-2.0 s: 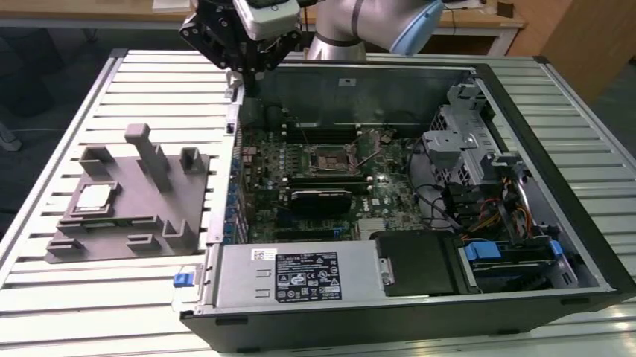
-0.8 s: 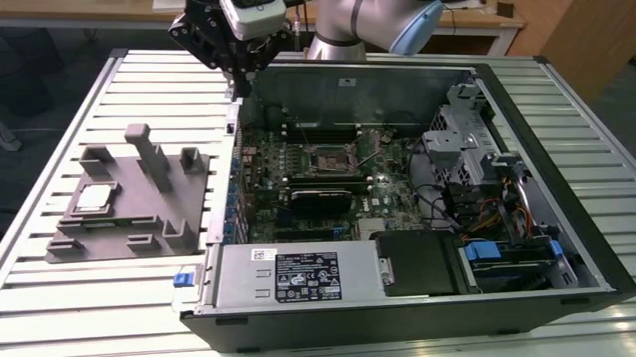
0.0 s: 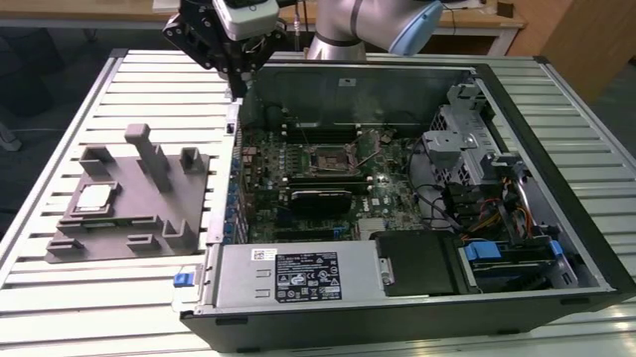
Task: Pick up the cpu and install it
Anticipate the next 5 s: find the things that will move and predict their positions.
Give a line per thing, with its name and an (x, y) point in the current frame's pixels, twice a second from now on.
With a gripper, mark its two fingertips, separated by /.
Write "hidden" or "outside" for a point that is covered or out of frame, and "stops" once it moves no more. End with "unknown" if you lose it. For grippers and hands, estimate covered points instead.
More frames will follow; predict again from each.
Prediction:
gripper: (243, 102)/(242, 102) (240, 102)/(240, 102) (237, 102)/(237, 102) (235, 103)/(234, 102) (232, 103)/(232, 103) (230, 103)/(230, 103) (228, 103)/(228, 103) (226, 103)/(226, 103) (224, 103)/(223, 103) (221, 103)/(221, 103) (219, 103)/(218, 103)

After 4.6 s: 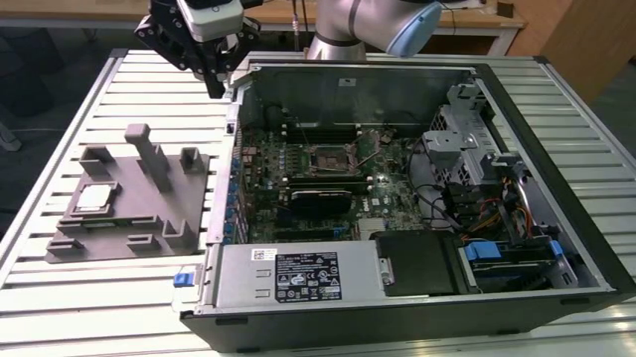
gripper: (221, 103)/(220, 103) (218, 103)/(218, 103) (216, 103)/(216, 103) (214, 104)/(214, 104) (213, 104)/(212, 104) (211, 104)/(210, 104) (209, 104)/(208, 104) (207, 104)/(207, 104) (205, 104)/(205, 104) (202, 104)/(202, 104) (200, 104)/(199, 104)

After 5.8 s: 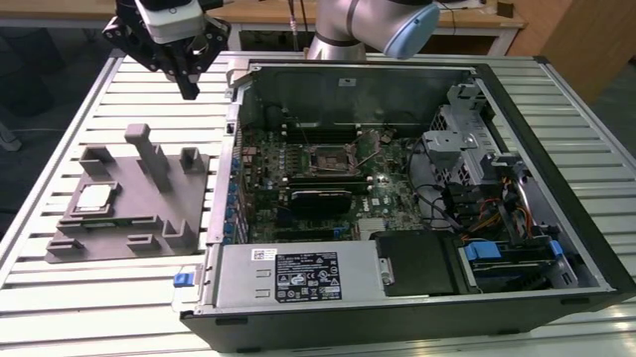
gripper: (195, 104)/(195, 104) (192, 105)/(192, 105) (189, 105)/(189, 105) (186, 105)/(186, 105) (183, 105)/(183, 105) (180, 105)/(180, 105) (178, 105)/(177, 105) (175, 105)/(174, 105) (171, 106)/(171, 106) (168, 106)/(167, 106) (164, 106)/(164, 106)

